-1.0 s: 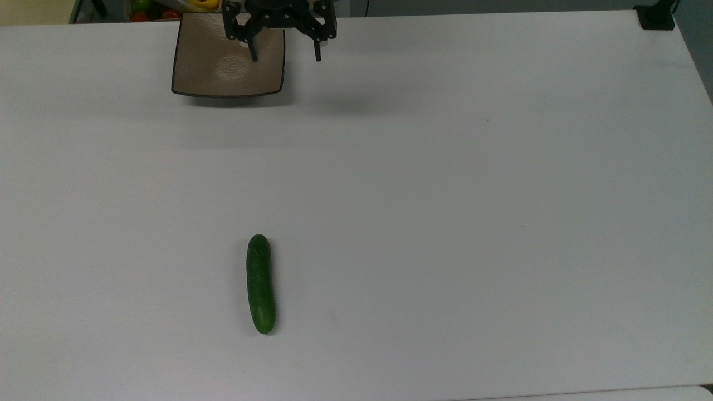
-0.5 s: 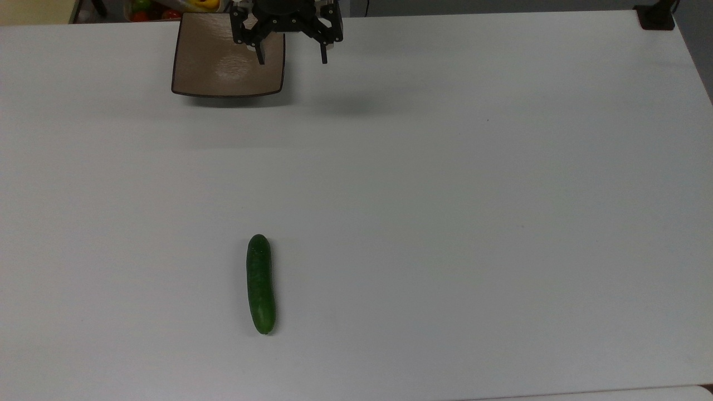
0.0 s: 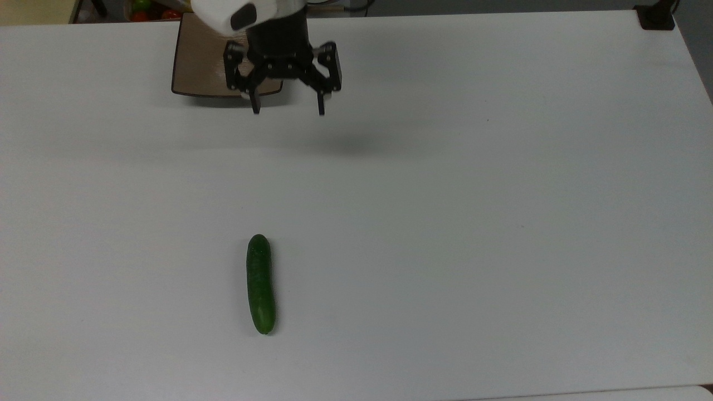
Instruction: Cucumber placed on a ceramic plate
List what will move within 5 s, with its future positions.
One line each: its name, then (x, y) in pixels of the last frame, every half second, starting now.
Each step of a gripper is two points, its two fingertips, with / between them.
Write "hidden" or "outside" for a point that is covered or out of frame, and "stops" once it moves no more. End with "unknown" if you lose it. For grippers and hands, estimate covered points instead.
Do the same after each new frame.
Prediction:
green cucumber: (261, 284) (261, 284) (261, 284) (239, 286) (232, 283) (261, 215) (269, 147) (256, 67) (213, 51) (227, 54) (230, 55)
gripper: (260, 109)/(320, 110) (236, 222)/(295, 232) (225, 275)/(276, 283) (221, 285)/(245, 290) (216, 280)/(241, 287) (245, 214)/(270, 220) (256, 145)/(280, 150) (249, 52)/(272, 58) (204, 40)/(226, 44) (196, 39)/(239, 46) (196, 41)/(247, 50)

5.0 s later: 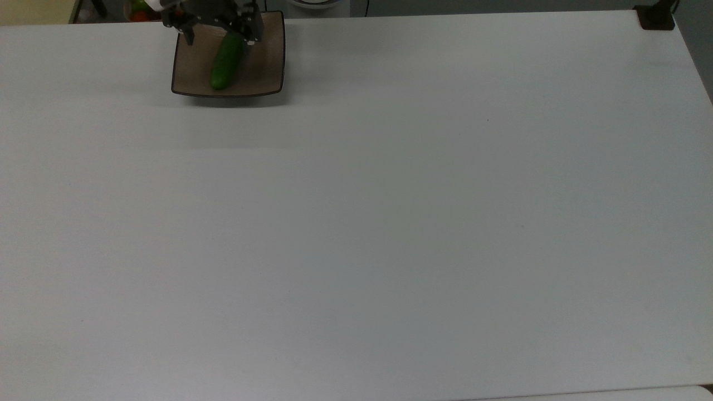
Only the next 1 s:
gripper: (195, 40)/(247, 49) (218, 33)/(277, 39) (269, 52)/(327, 57)

